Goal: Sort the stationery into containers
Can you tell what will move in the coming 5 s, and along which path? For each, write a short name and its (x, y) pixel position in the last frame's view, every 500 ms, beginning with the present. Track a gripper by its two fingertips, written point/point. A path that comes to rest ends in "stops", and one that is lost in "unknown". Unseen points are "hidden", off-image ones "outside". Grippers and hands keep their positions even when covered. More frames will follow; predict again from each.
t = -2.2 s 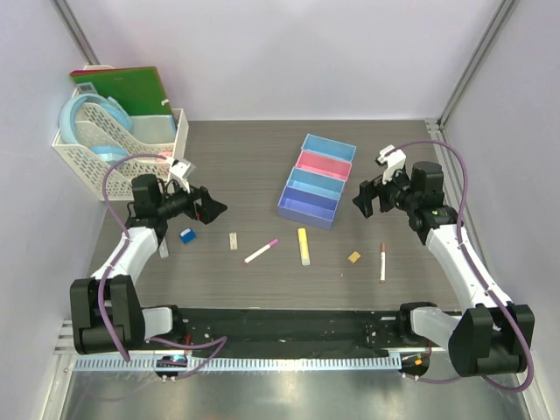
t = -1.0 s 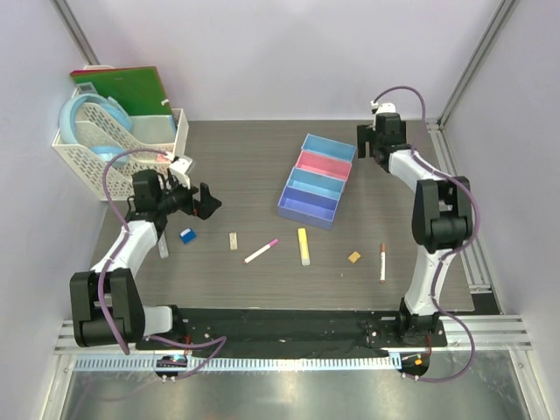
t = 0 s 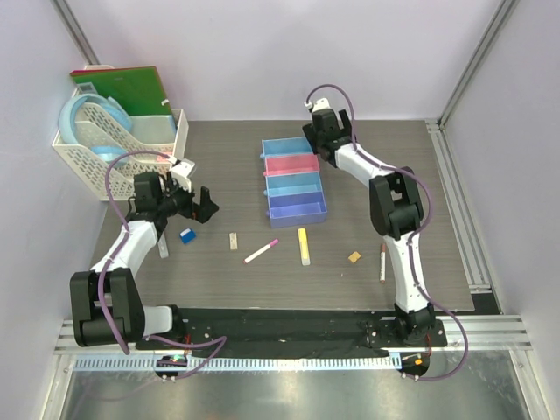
robot's left gripper: (195, 195)/(218, 206) (212, 165)/(235, 177) (237, 135)/(261, 147) (241, 135)/(264, 148) (246, 133)/(269, 147) (249, 139)/(271, 154) (241, 145)/(263, 161) (239, 157)/(259, 175) (238, 173)/(258, 190) (236, 174)/(256, 192) (228, 142)/(252, 159)
robot's right gripper: (323, 142)/(348, 132) (326, 178)/(350, 162) (316, 210)/(336, 192) (321, 212)/(340, 194) (321, 211)/(341, 193) (325, 209)/(344, 190) (328, 194)/(347, 173) (331, 179)/(349, 158) (325, 166)/(343, 145) (323, 162)/(341, 141) (328, 153)/(347, 132)

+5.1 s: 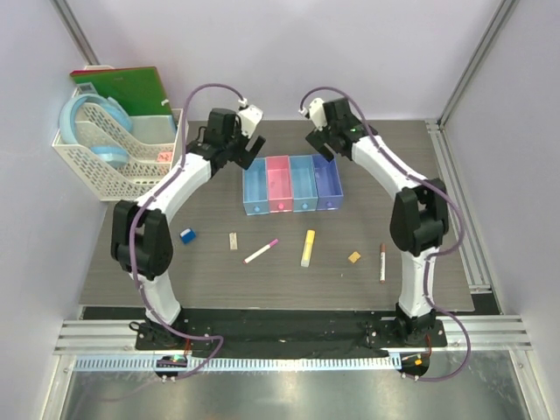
beige rectangular eraser: (233, 241) (233, 241) (233, 241) (233, 241) (233, 241) hidden hidden (237, 225) (236, 223) hidden hidden
robot's left gripper: (225, 139)/(250, 156) (189, 177)/(217, 194) (186, 206)/(214, 220) (198, 217)/(223, 230) (211, 224)/(234, 238) (219, 228)/(241, 242) (228, 233)/(235, 238) (229, 236)/(232, 239) (231, 206)/(234, 209) (247, 179)/(250, 182) (267, 179)/(271, 183)
robot's right gripper: (329, 150)/(350, 129) (346, 191)/(369, 169) (339, 213)/(363, 195) (336, 215)/(360, 198) (337, 214)/(361, 197) (340, 219)/(363, 201) (351, 245)/(367, 220) (355, 262)/(364, 235) (351, 261)/(363, 237) (348, 264)/(357, 247) (350, 256)/(353, 251)

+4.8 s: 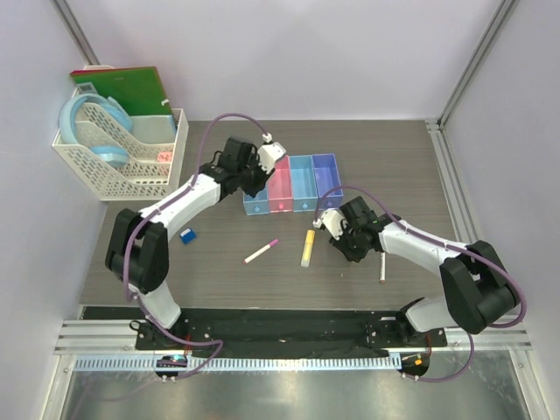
white marker with pink cap: (261, 251) (261, 251) (261, 251) (261, 251) (261, 251) (261, 251) (261, 249) (268, 223) (288, 192) (300, 175) (303, 166)
robot's left gripper: (260, 183)/(264, 186) (269, 183)/(272, 186) (263, 176)/(277, 192) (239, 186)/(254, 206) (232, 226)/(244, 245) (243, 243)/(254, 261) (252, 249)/(255, 254) (259, 236)/(260, 237) (282, 189)/(282, 191) (293, 180)/(294, 181) (297, 169)/(298, 170)
robot's right gripper: (350, 256)/(353, 252) (350, 252)/(354, 246) (337, 208)/(341, 202) (315, 184)/(319, 179) (286, 169)/(290, 163) (277, 180)/(284, 169) (292, 183)/(306, 162) (343, 199)/(362, 181) (355, 231)/(378, 218) (361, 241)/(383, 225) (366, 257)/(383, 237)

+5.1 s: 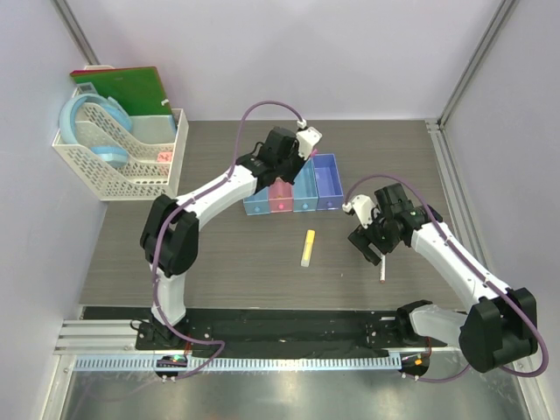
white marker with pink cap: (303, 164) hidden hidden hidden hidden (301, 185) stops
white marker with red-brown cap: (382, 263) (382, 263) (382, 263) (382, 263) (381, 261) (376, 248) (352, 187) (311, 176) (305, 180) (300, 182) (297, 184)
robot's left gripper: (298, 170)/(299, 171) (297, 170)/(298, 171) (298, 176)/(300, 176) (299, 177)/(302, 178) (293, 177)/(306, 186) (289, 164)/(304, 174) (228, 180)/(251, 199) (182, 204)/(208, 222) (145, 211)/(175, 225) (136, 222)/(164, 236) (130, 228)/(157, 238)
robot's right gripper: (367, 258)/(384, 238) (373, 265)/(389, 245) (380, 271)/(397, 253) (378, 275)/(392, 260) (382, 267)/(383, 267) (379, 254)/(380, 253) (350, 184)/(351, 184) (308, 171)/(309, 171) (300, 169)/(301, 169) (295, 186)/(308, 172) (309, 183)/(324, 164)

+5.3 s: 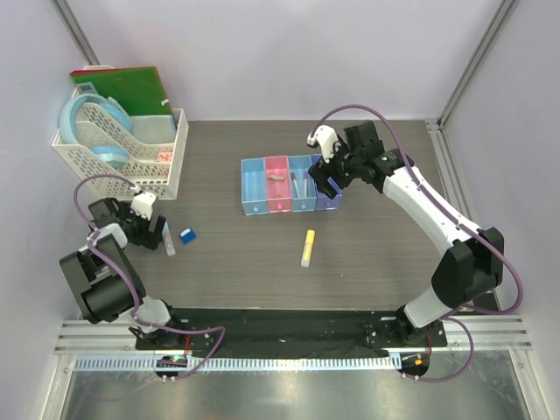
yellow highlighter: (308, 249) (308, 249) (308, 249) (308, 249) (308, 249) (308, 249) (309, 249) (307, 249) (309, 252) (316, 228) (329, 183)
light blue highlighter: (168, 238) (168, 238) (168, 238) (169, 238) (163, 236) (158, 235) (158, 235) (155, 221) (172, 196) (225, 176) (261, 165)
robot's left gripper: (137, 228)/(162, 238) (129, 218)/(155, 225) (143, 220)/(165, 224) (159, 232)/(181, 235) (152, 233)/(172, 235) (157, 232)/(162, 232) (159, 232)/(162, 232) (156, 216)/(160, 216) (163, 196)/(167, 198) (230, 171)/(233, 173) (264, 159)/(267, 160)
robot's right gripper: (318, 189)/(333, 168) (324, 190)/(339, 169) (336, 199)/(352, 176) (339, 203)/(354, 181) (331, 234)/(344, 214) (320, 247)/(336, 232) (302, 254)/(319, 241) (300, 242)/(305, 238) (296, 244)/(300, 241) (305, 220)/(309, 216) (326, 165)/(331, 163)

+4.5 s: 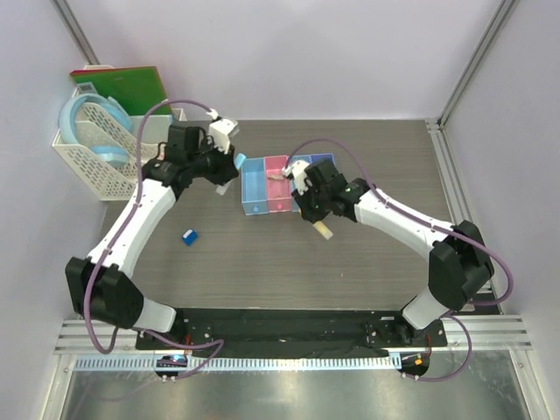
yellow highlighter: (317, 224) (330, 179) (324, 170) (327, 181) stops
light blue highlighter: (231, 174) (263, 164) (276, 169) (282, 165) (309, 165) (322, 170) (326, 174) (318, 182) stops
robot's left gripper: (233, 170)/(237, 172) (266, 159)/(270, 161) (279, 166)/(282, 168) (284, 162)/(288, 164) (315, 166)/(318, 167) (327, 164)/(330, 165) (325, 169)/(332, 170) (307, 156)/(320, 159) (187, 178)/(213, 196) (179, 209)/(198, 232) (185, 229)/(195, 243)
robot's right gripper: (306, 215)/(310, 211) (324, 166)/(330, 163) (316, 162)/(321, 159) (320, 159)/(336, 152) (395, 145)/(417, 143) (394, 173)/(416, 172) (392, 177)/(414, 175) (391, 175)/(413, 174) (378, 179)/(408, 170) (372, 191)/(400, 180) (372, 195)/(400, 184)

